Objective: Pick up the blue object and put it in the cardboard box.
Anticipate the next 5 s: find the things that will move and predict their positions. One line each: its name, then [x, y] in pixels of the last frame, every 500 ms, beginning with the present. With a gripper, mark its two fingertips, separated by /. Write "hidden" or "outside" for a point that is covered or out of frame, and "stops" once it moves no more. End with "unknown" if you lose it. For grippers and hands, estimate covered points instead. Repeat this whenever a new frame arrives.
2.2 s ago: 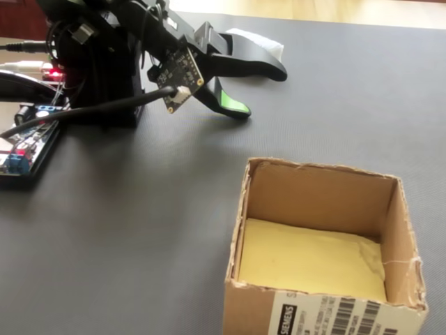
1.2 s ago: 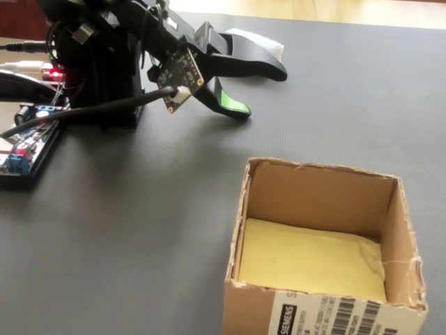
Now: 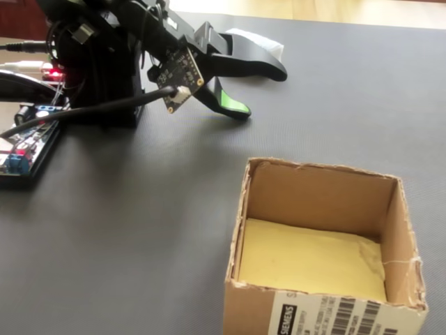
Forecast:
light blue spool of yarn: [251, 52] [251, 52] [251, 52] [251, 52] [251, 52] [251, 52] [251, 52] [251, 52] [259, 53] [274, 54] [288, 55]
black robot gripper: [248, 114]/[284, 77] [248, 114]/[284, 77] [248, 114]/[284, 77] [248, 114]/[284, 77] [248, 113]/[284, 75] [244, 104]/[278, 63] [235, 88]/[265, 44] [226, 77]/[258, 35] [234, 71]/[266, 33] [253, 70]/[286, 36] [272, 68]/[305, 39]

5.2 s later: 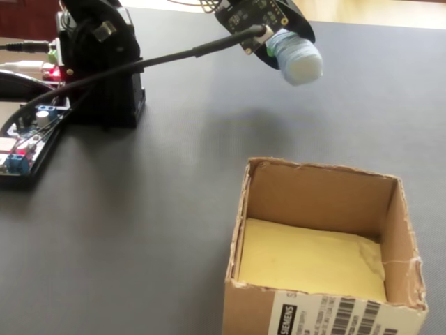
light blue spool of yarn: [293, 55] [310, 59] [310, 83] [314, 152] [340, 271] [341, 268] stops
black robot gripper: [280, 68]/[312, 40] [294, 70]/[333, 44] [288, 90]/[340, 68] [302, 154]/[349, 142] [310, 181]/[347, 160] [328, 120]/[368, 78] [308, 82]/[346, 36] [264, 114]/[305, 85] [248, 129]/[286, 100] [245, 132]/[282, 102] [245, 132]/[282, 101]

